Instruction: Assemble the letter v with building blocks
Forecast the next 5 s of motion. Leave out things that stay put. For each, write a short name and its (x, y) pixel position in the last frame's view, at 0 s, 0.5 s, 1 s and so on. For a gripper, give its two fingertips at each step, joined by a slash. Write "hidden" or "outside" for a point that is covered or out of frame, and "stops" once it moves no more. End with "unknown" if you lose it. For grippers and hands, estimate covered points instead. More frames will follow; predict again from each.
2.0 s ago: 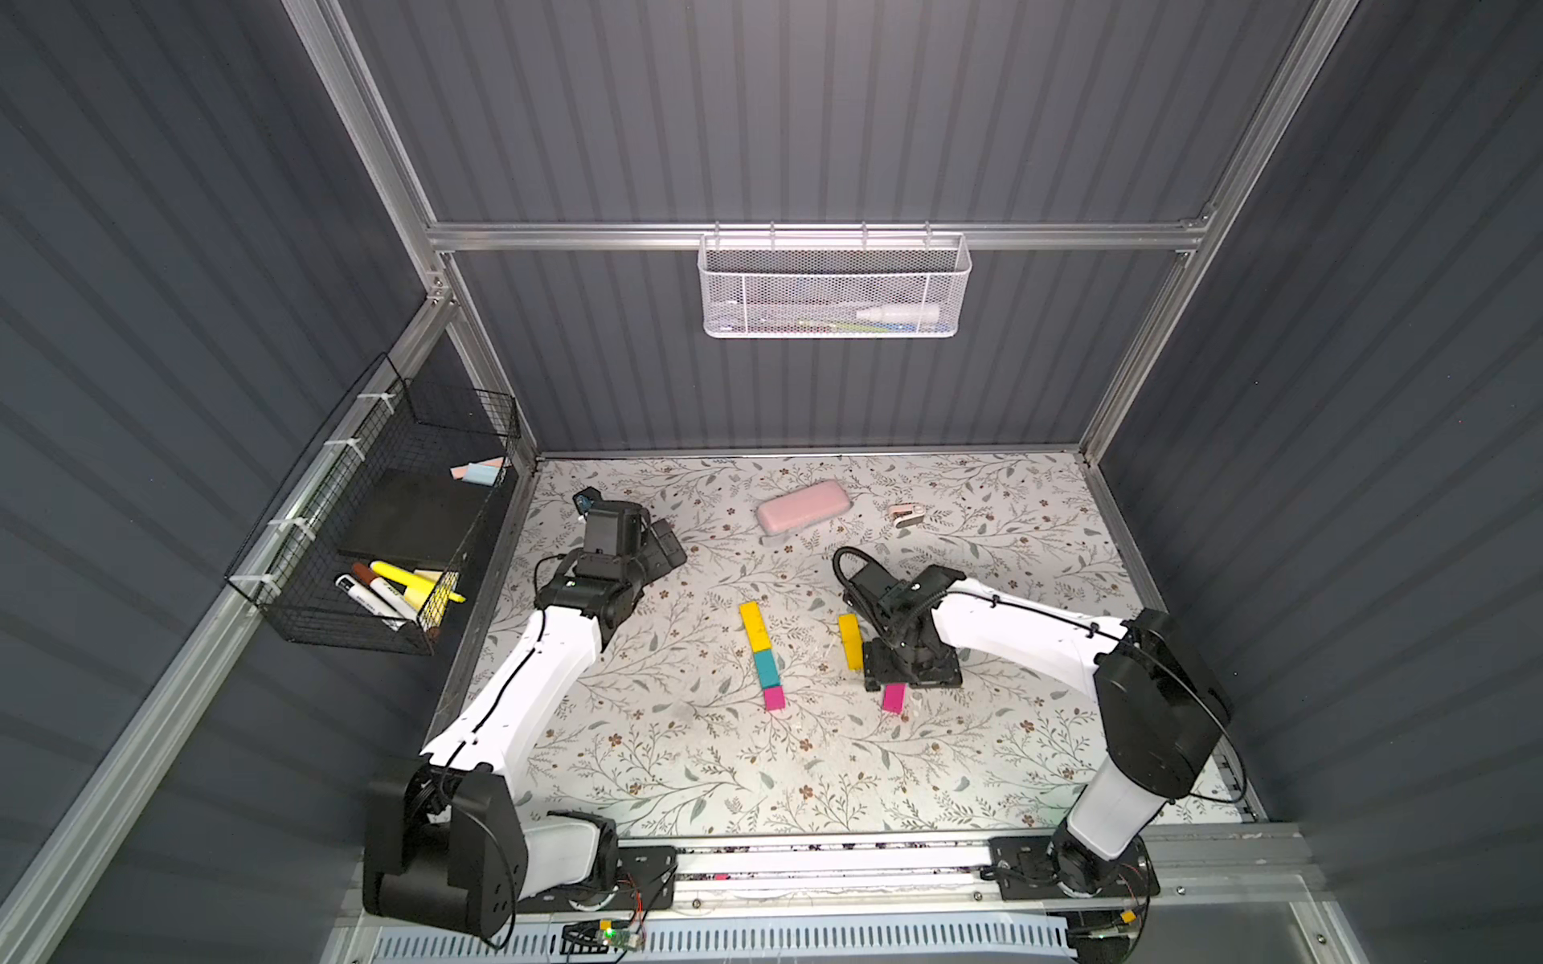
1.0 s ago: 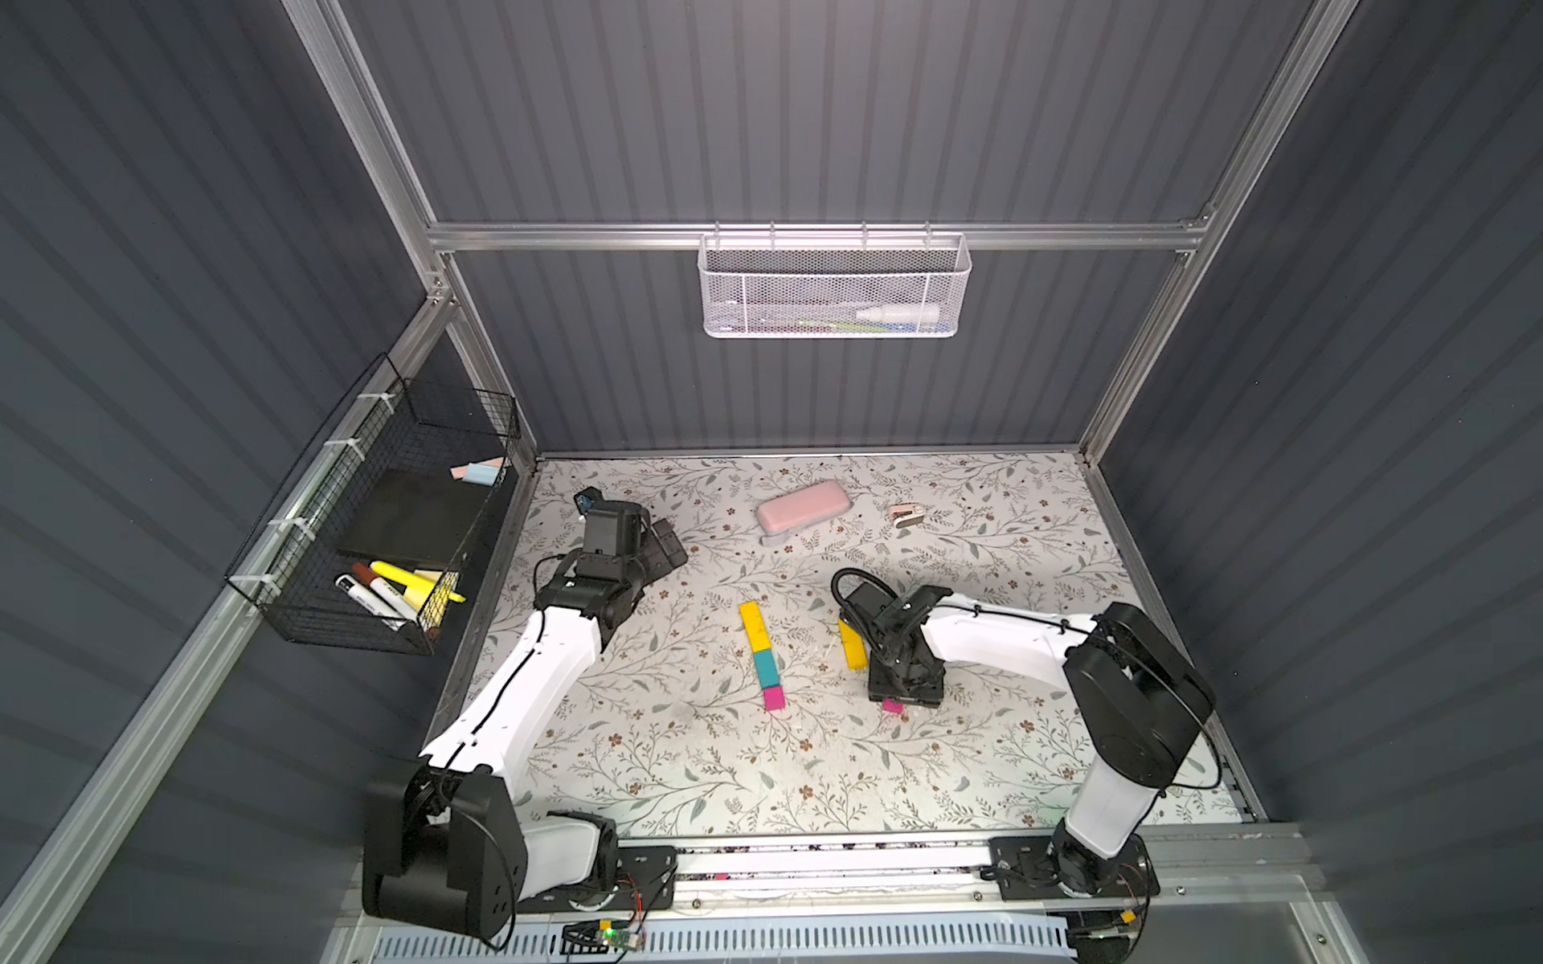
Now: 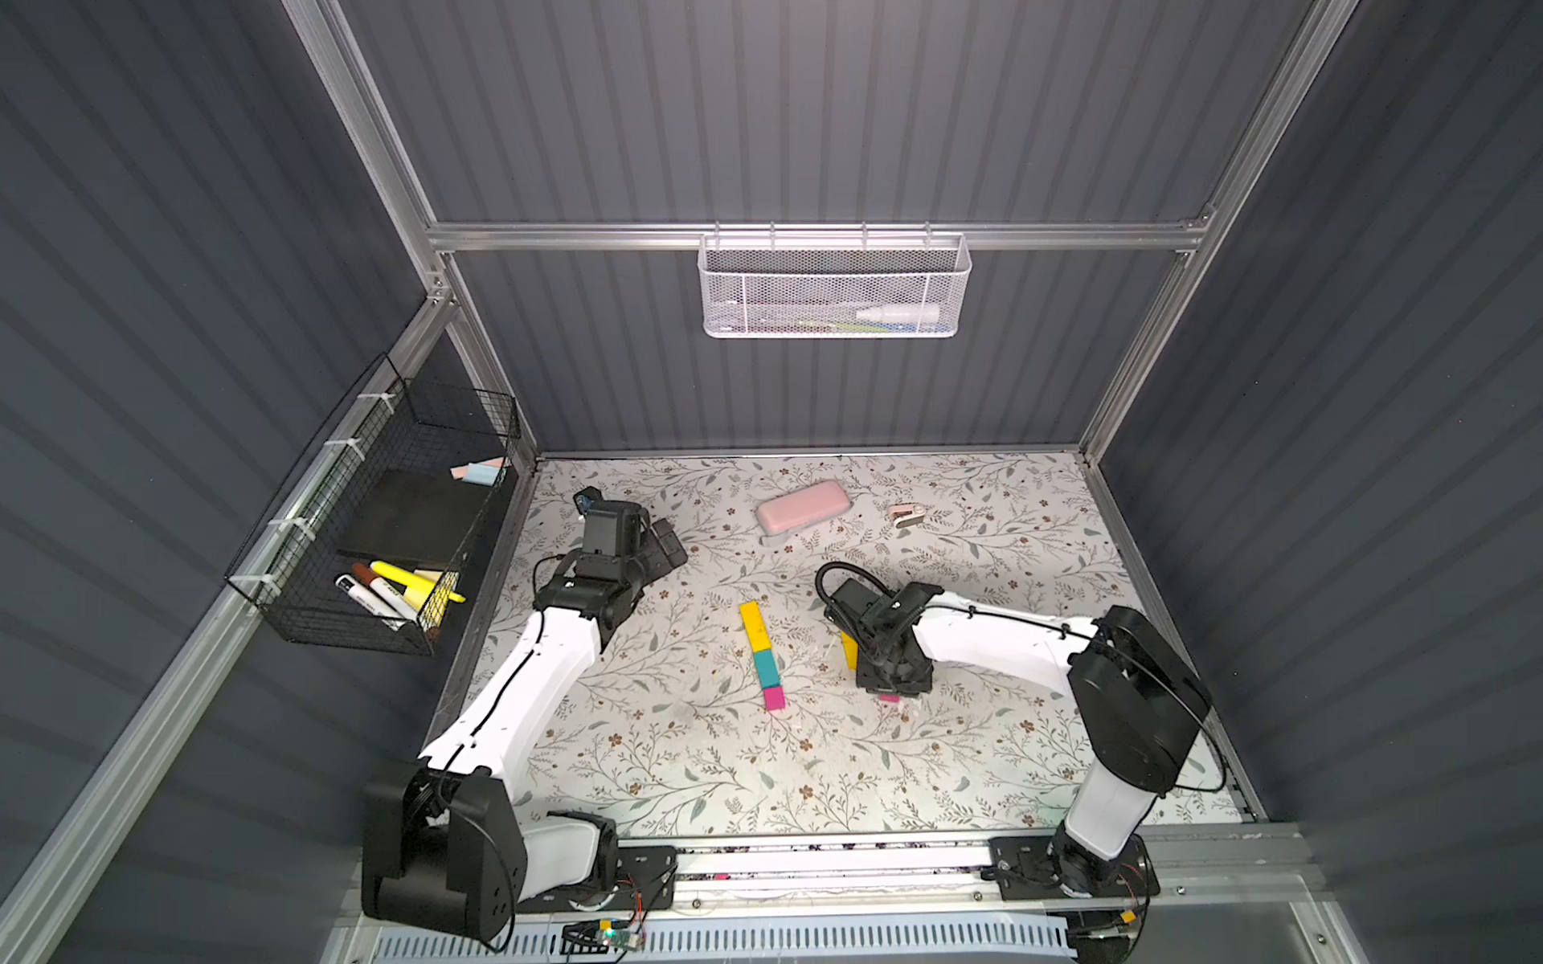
long magenta block: (890, 684) (839, 658) (808, 670) stops
robot's right gripper: (881, 684)/(899, 686) (827, 656)/(844, 662) (796, 665)/(813, 673) (798, 677)/(813, 685) (795, 679)/(810, 689) (796, 680)/(810, 690) (794, 680)/(807, 691) (792, 679)/(806, 690) (790, 676)/(810, 691) (791, 662)/(820, 682) (780, 640)/(840, 653)

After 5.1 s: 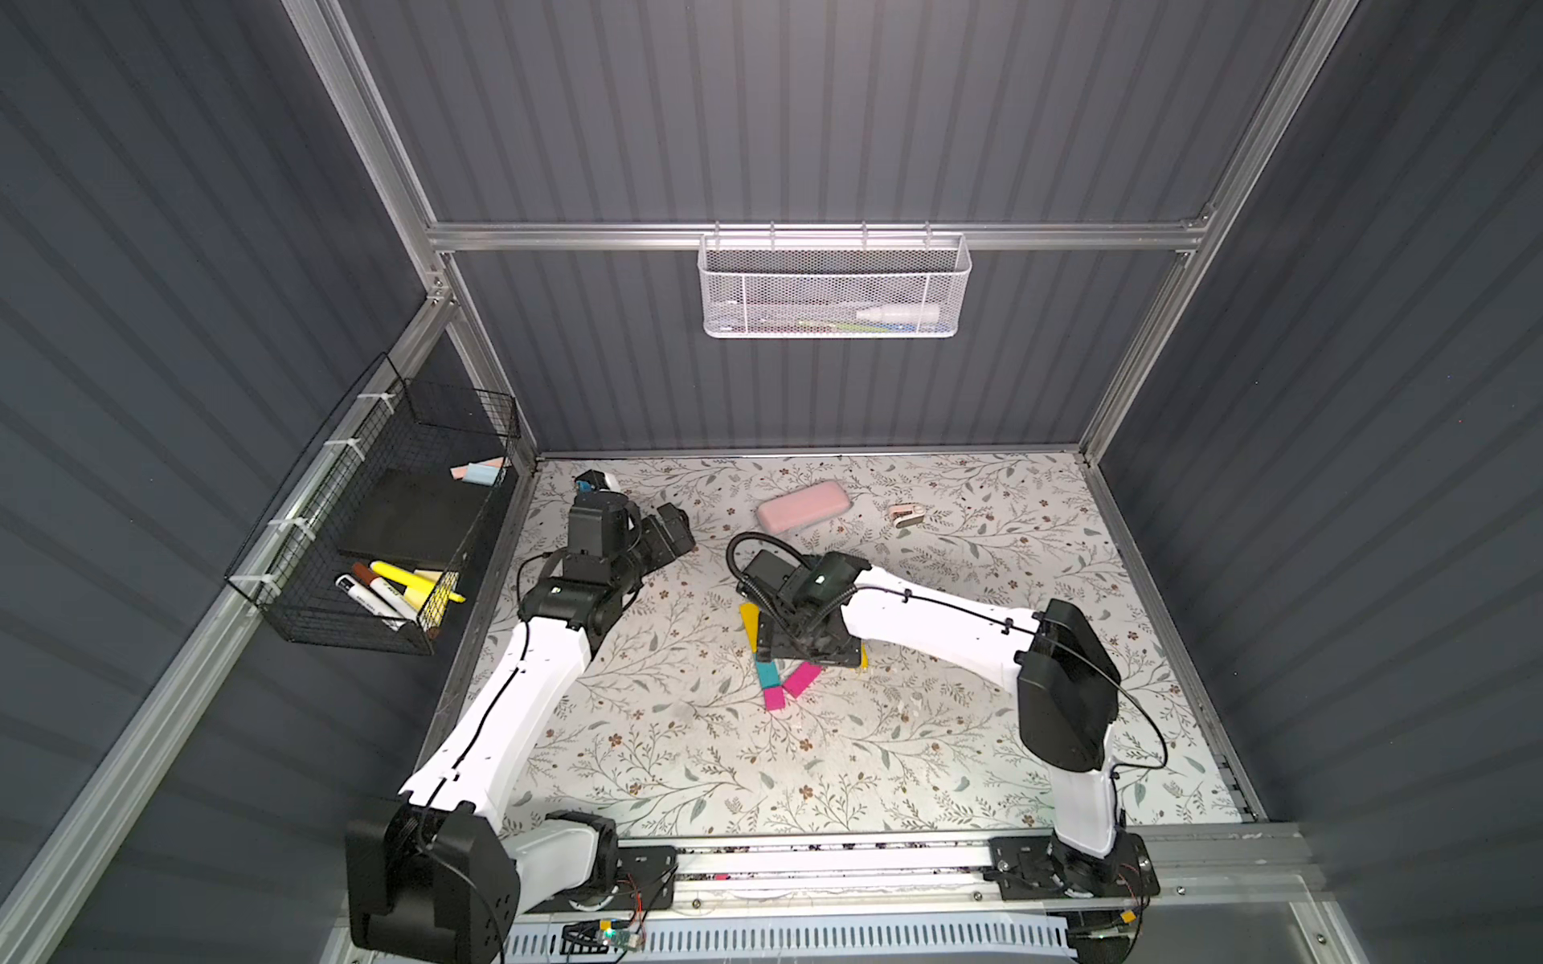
robot's left gripper: (632, 543)/(684, 516) (628, 543)/(681, 515) (627, 543)/(679, 515) (587, 551)/(637, 515) stops
robot's right gripper: (772, 649)/(835, 654) (765, 689)/(822, 664) (762, 708)/(816, 673) (761, 711)/(814, 677) (763, 709)/(815, 675) (766, 708)/(818, 674) (768, 709)/(820, 675) (770, 703)/(823, 669) (816, 649)/(875, 633) (823, 651)/(878, 638) (834, 655)/(883, 646)

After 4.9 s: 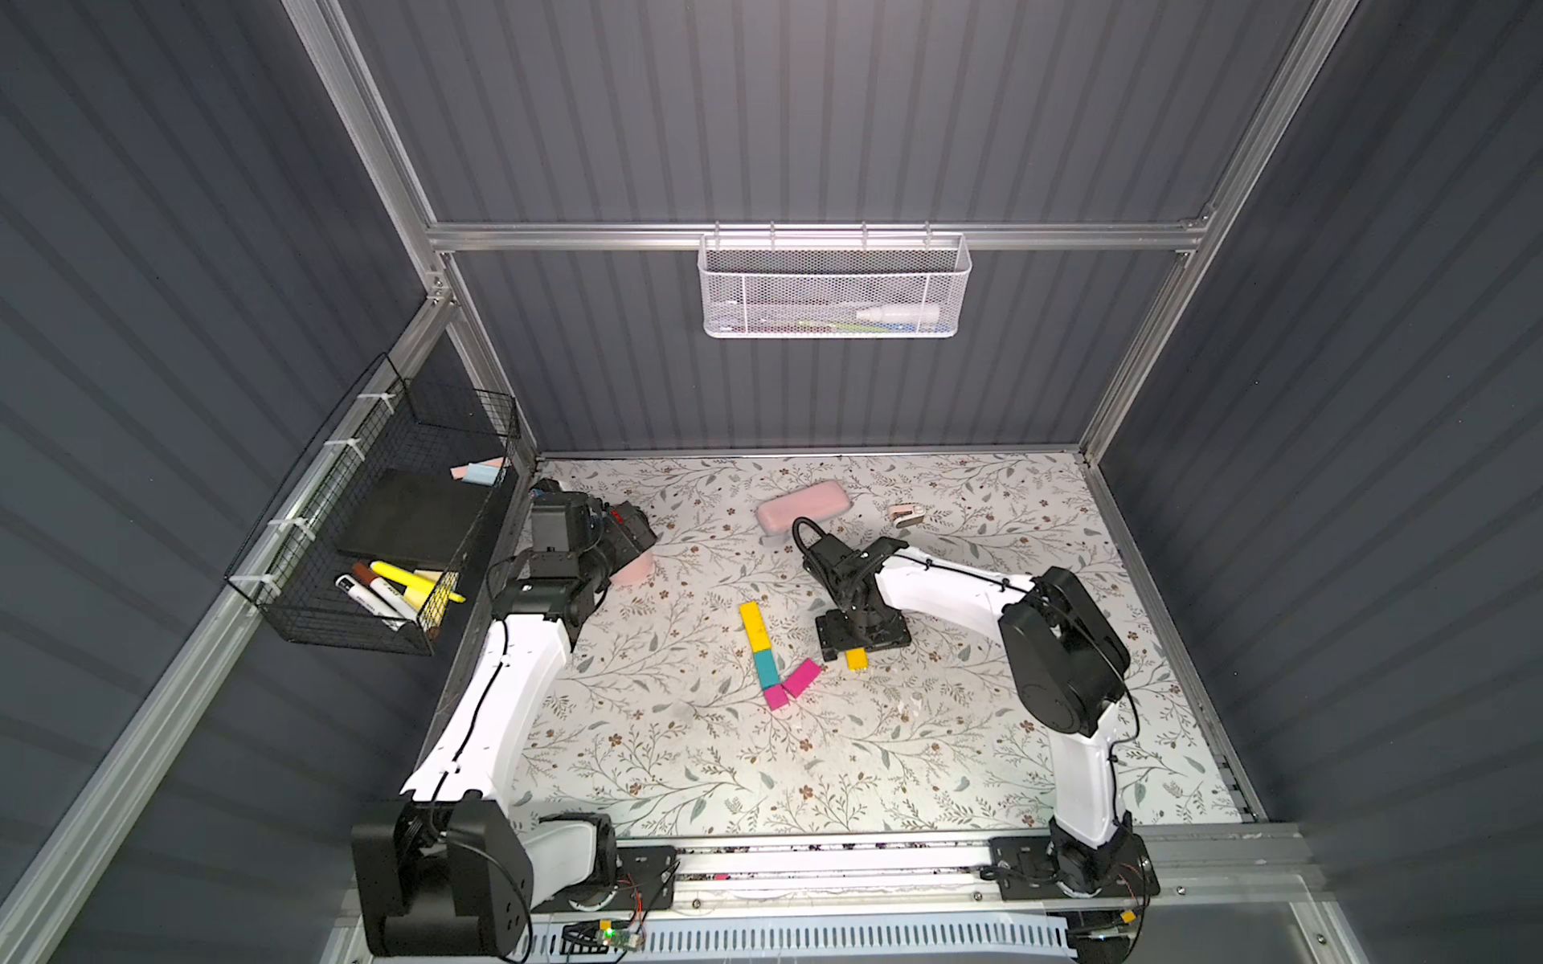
robot's right gripper: (832, 656)/(884, 646) (840, 656)/(874, 650) (846, 655)/(864, 653) (843, 638)/(861, 639) (829, 632)/(846, 636) (822, 642)/(838, 647) stops

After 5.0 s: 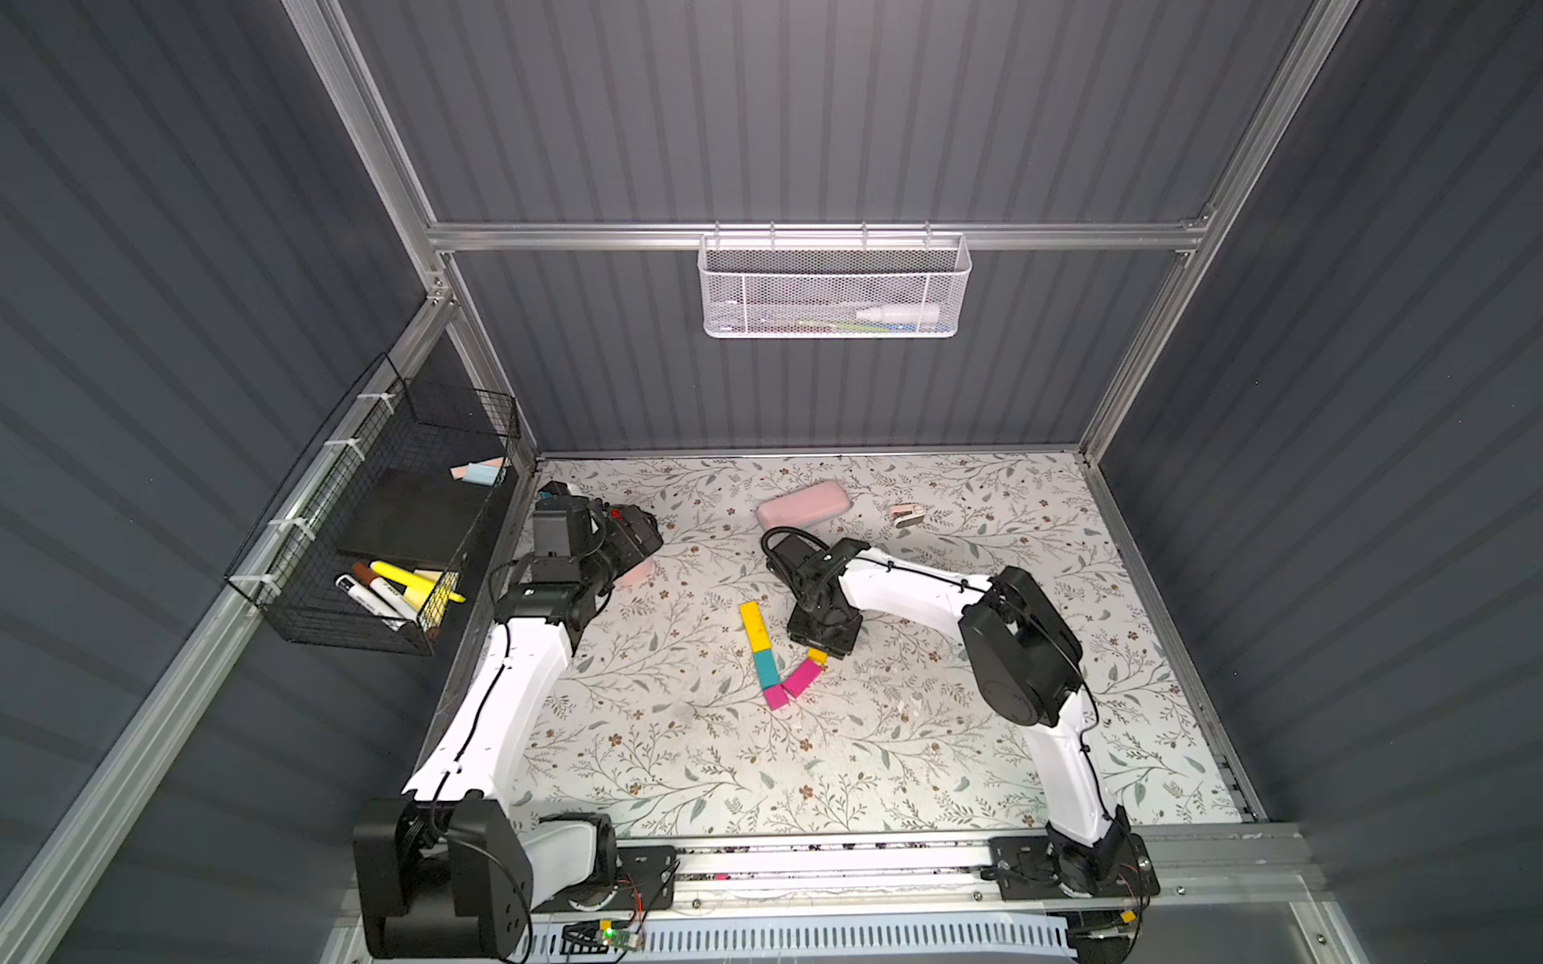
robot's left gripper: (605, 553)/(652, 519) (605, 554)/(652, 520) (605, 554)/(652, 520) (605, 554)/(653, 520) (605, 554)/(653, 520) (605, 554)/(653, 520) (605, 554)/(653, 520) (608, 550)/(655, 517) (604, 553)/(653, 524) (599, 545)/(649, 517) (577, 571)/(631, 545)
robot's right gripper: (805, 645)/(829, 654) (801, 644)/(832, 656) (815, 650)/(831, 656) (814, 652)/(830, 658) (810, 656)/(827, 662) (804, 655)/(832, 665) (804, 634)/(861, 652) (843, 588)/(908, 587) (962, 551)/(1026, 556) (953, 547)/(1011, 554) (1019, 585)/(1081, 603)

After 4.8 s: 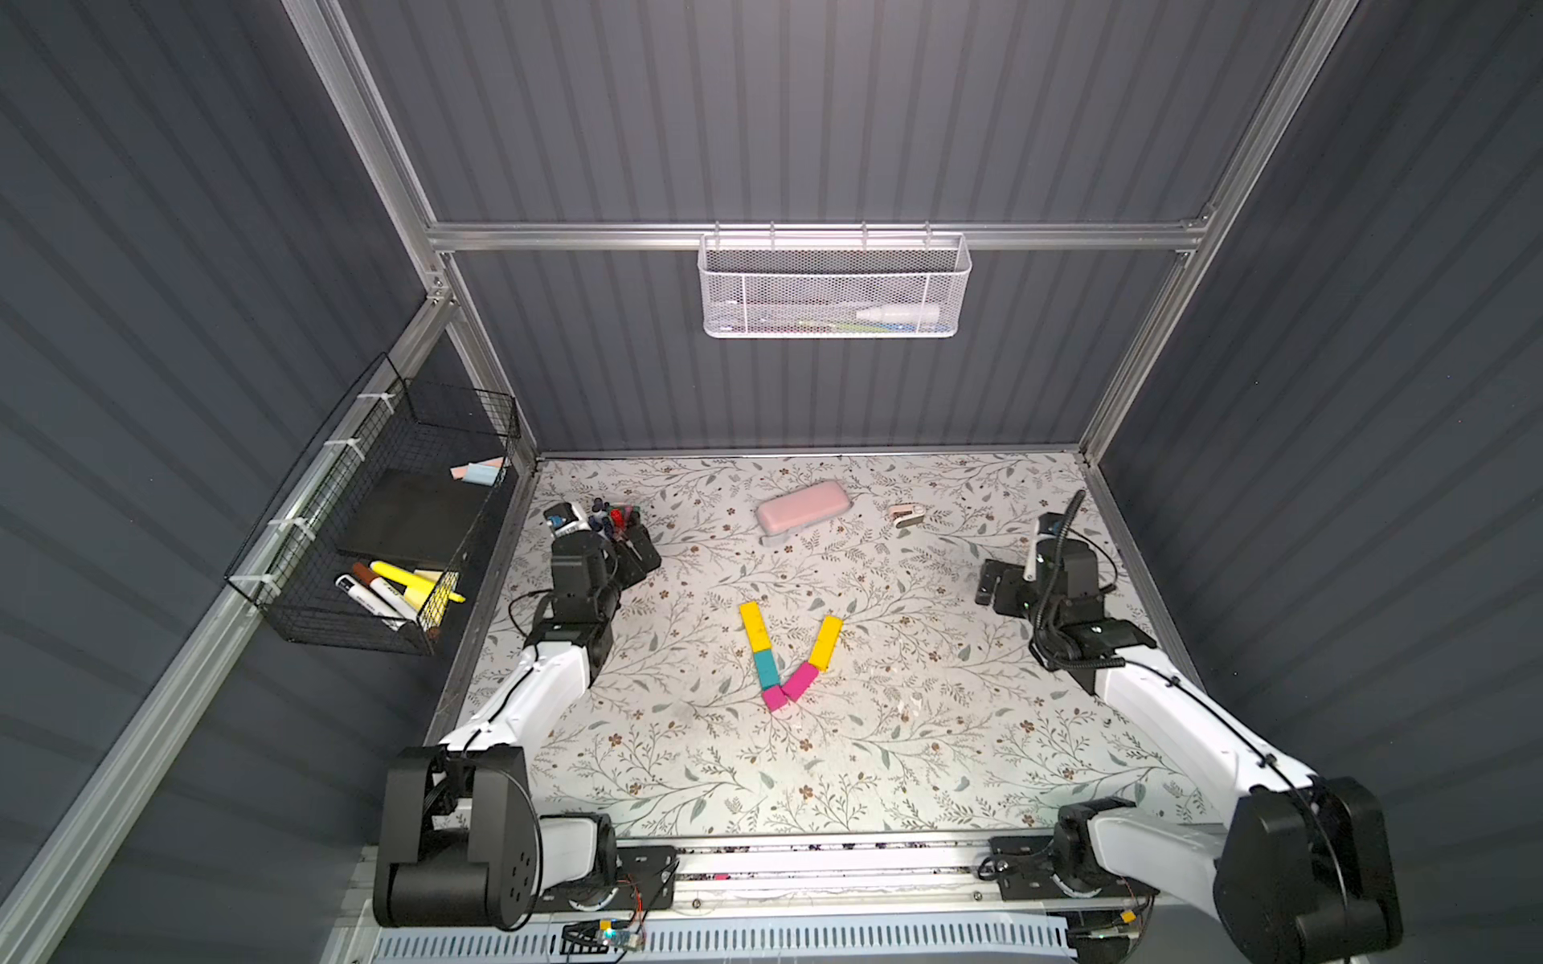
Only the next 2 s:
robot's left gripper: (592, 556)/(643, 529) (569, 572)/(625, 548) (590, 587)/(649, 573) stops
robot's right gripper: (984, 569)/(1045, 579) (1028, 586)/(1088, 608) (992, 579)/(1048, 587) stops

